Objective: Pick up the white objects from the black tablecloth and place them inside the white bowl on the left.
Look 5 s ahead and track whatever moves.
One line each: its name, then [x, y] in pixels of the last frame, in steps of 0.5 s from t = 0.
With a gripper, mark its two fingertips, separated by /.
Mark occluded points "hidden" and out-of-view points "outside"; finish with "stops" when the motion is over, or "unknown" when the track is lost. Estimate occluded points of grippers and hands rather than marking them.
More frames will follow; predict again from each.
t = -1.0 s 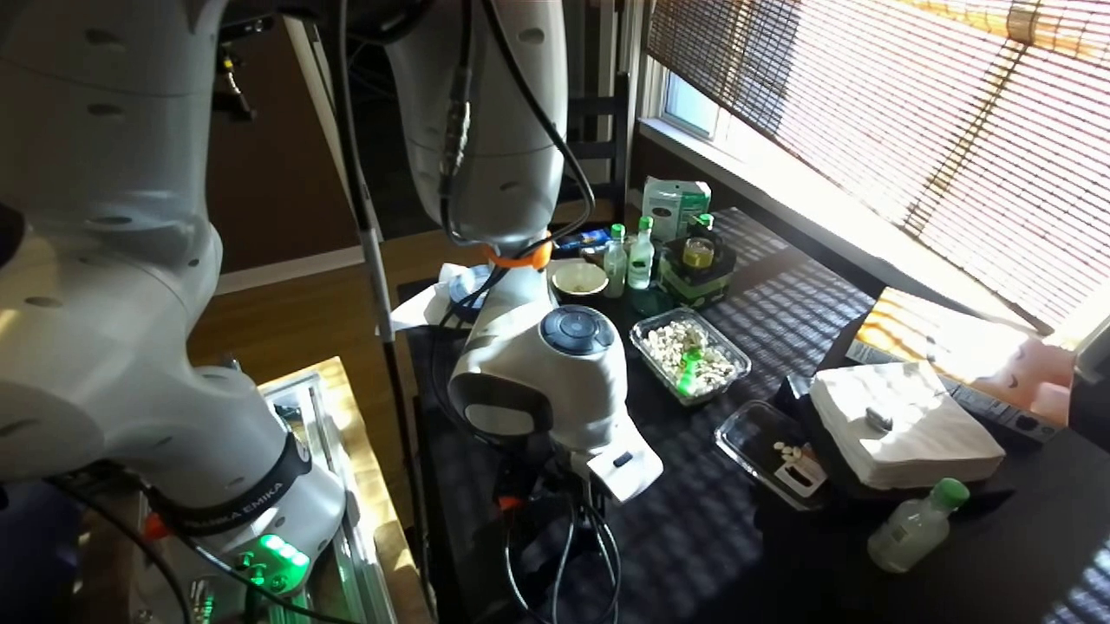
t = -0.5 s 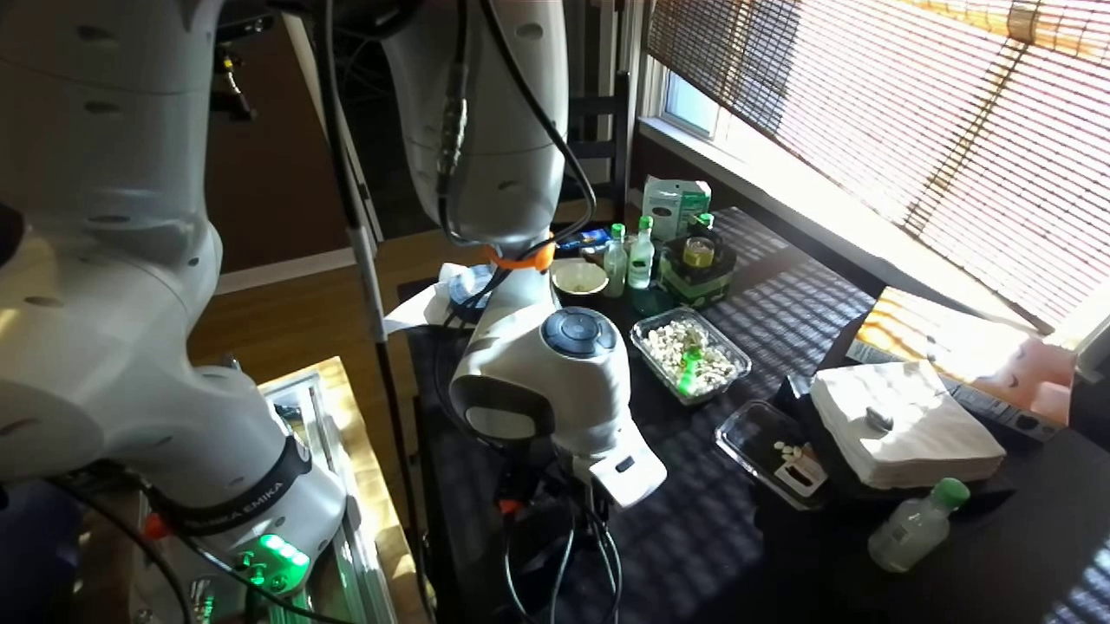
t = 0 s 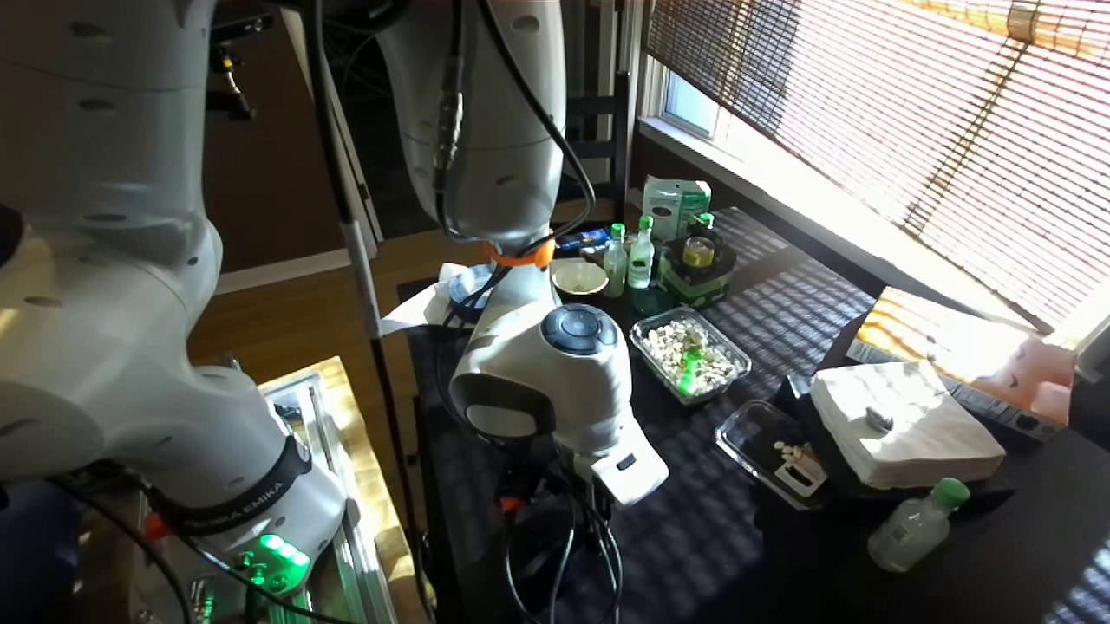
gripper: [604, 521]/[604, 520] [601, 524]/[604, 491] [596, 581]/[600, 513] [589, 576]/[591, 510] [580, 578]/[582, 514] [581, 559]/[581, 526] [582, 549]/[582, 540] [595, 506]/[595, 498] [583, 396]/[580, 390] [581, 386]/[578, 380] [582, 292]/[577, 288]

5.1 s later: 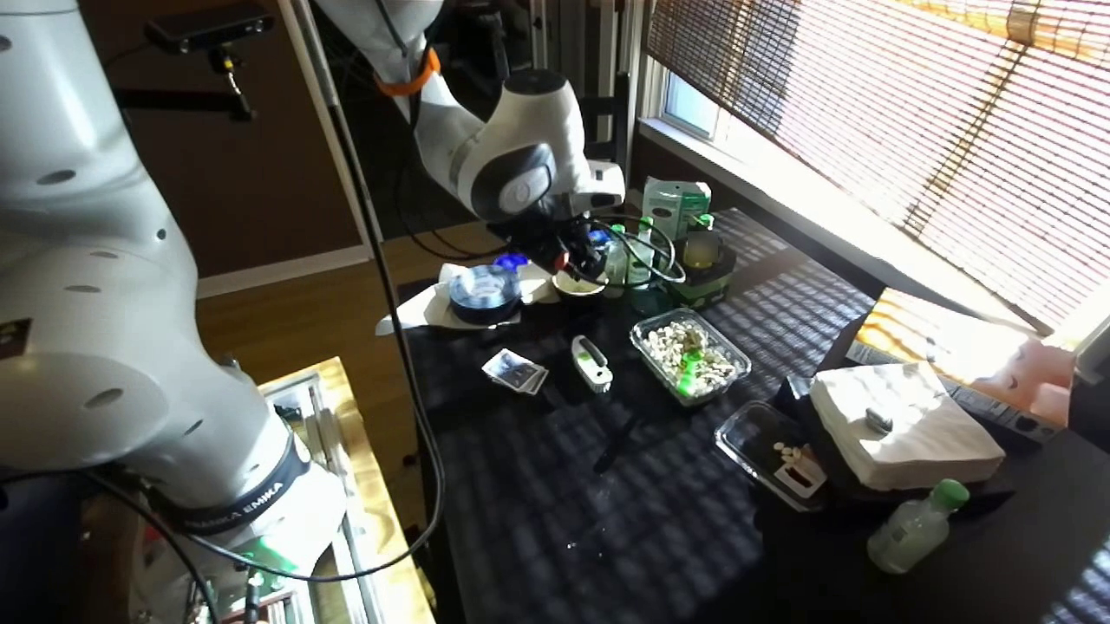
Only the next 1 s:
gripper: [581, 281]/[577, 278] [584, 251]/[579, 248] [604, 256]/[584, 247]

